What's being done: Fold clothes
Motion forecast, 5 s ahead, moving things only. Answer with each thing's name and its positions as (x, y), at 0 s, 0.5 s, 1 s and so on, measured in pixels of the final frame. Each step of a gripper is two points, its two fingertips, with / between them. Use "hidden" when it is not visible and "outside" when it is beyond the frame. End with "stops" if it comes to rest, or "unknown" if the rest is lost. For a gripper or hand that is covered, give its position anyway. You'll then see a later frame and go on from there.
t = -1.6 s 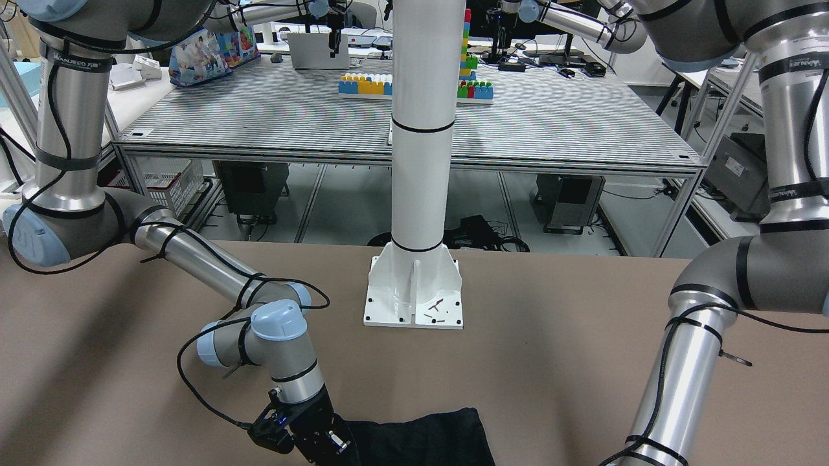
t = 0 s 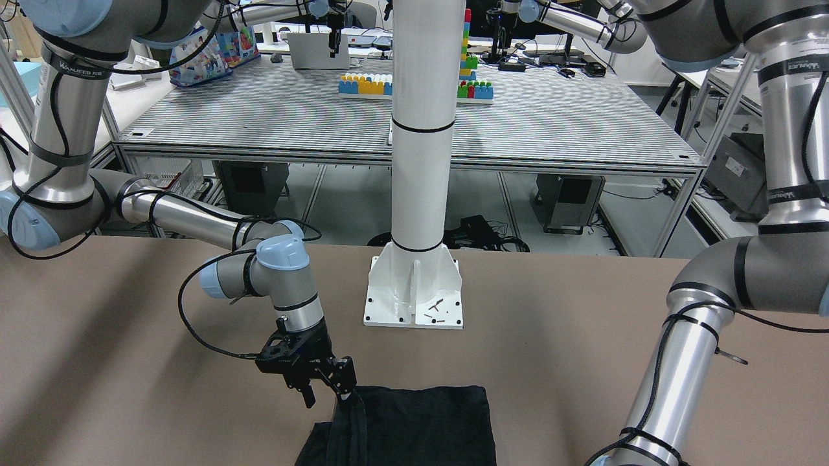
left gripper: (310, 406)/(346, 397) (316, 413)/(357, 404) (323, 419)/(368, 411) (325, 429)/(373, 416) (329, 429)/(370, 415) (334, 422)/(365, 412) (339, 418)/(361, 411) (343, 414)/(358, 409) (347, 410)/(355, 408) (348, 409)/(355, 407) (337, 423)/(356, 418)

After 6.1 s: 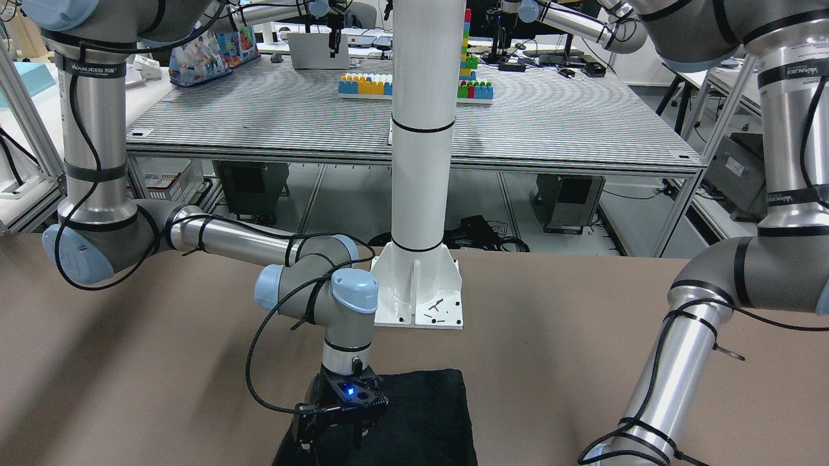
left gripper: (308, 456)/(359, 445) (302, 464)/(349, 463) outside outside outside outside outside outside outside outside outside

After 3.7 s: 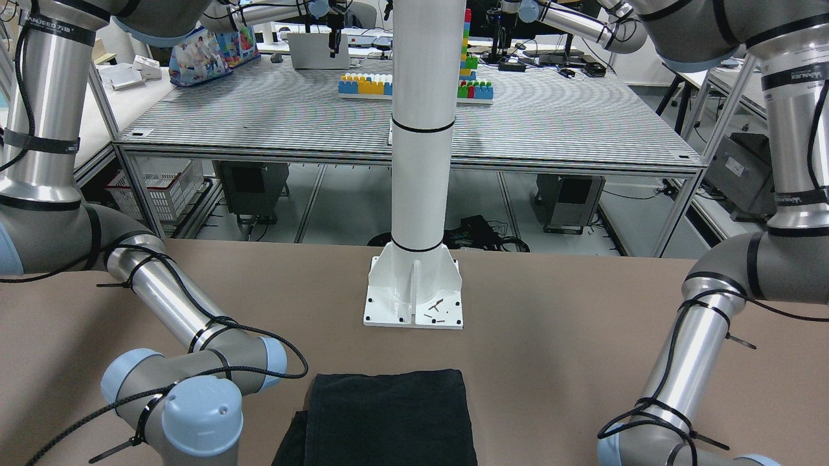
black garment: (385, 421) (385, 421) (385, 421) (385, 421) (393, 422) (403, 423) (406, 423) stops
left gripper: outside outside outside outside outside outside outside outside (315, 462)/(363, 463) (326, 451)/(370, 455) (338, 439)/(378, 447)
right gripper: outside outside outside (471, 465)/(490, 465) outside outside outside outside (503, 452)/(535, 456) (495, 421)/(524, 426) (486, 391)/(513, 396)

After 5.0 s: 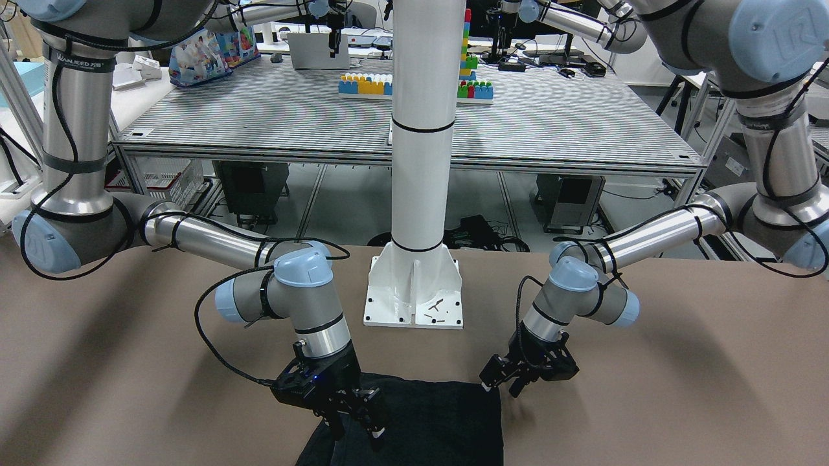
black garment: (412, 423) (412, 423) (412, 423) (412, 423) (412, 423) (412, 423) (412, 423) (411, 424) (410, 425) (408, 422) (396, 400)
left gripper: (338, 439)/(378, 447) (334, 437)/(372, 444) (329, 434)/(366, 441) (324, 431)/(360, 438) (311, 423)/(347, 428) (304, 414)/(338, 418) (313, 404)/(344, 407) (323, 400)/(347, 403) (334, 402)/(348, 403) (343, 396)/(348, 396) (338, 344)/(345, 343)
right gripper: (486, 390)/(513, 395) (486, 390)/(508, 395) (486, 390)/(503, 396) (486, 390)/(498, 396) (489, 390)/(496, 395) (491, 391)/(495, 395) (491, 391)/(495, 395) (490, 391)/(494, 394) (488, 390)/(492, 394) (485, 382)/(489, 386) (473, 333)/(477, 337)

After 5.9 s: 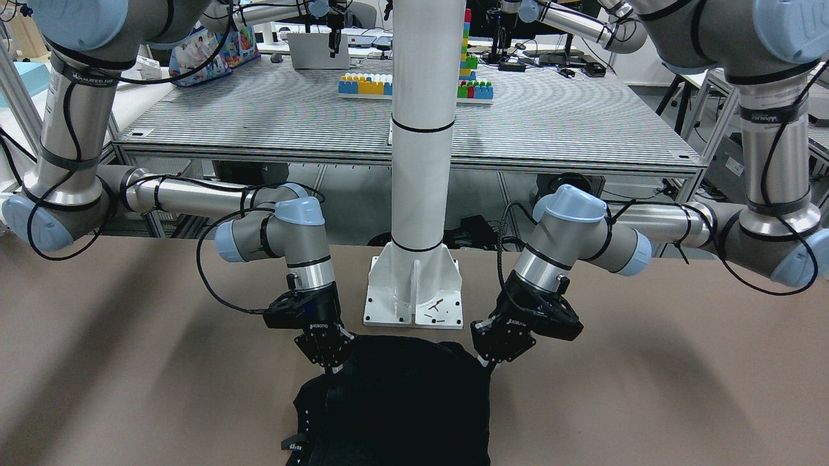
black garment: (396, 405) (391, 426) (386, 447) (362, 462) (308, 465) hidden hidden hidden hidden (302, 461) (291, 460)

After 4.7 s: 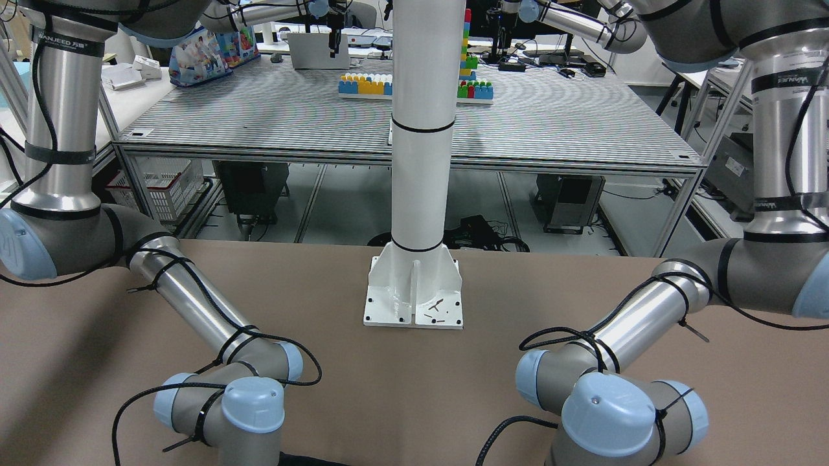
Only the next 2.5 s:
black garment: (302, 461) (286, 459) (278, 458) stops

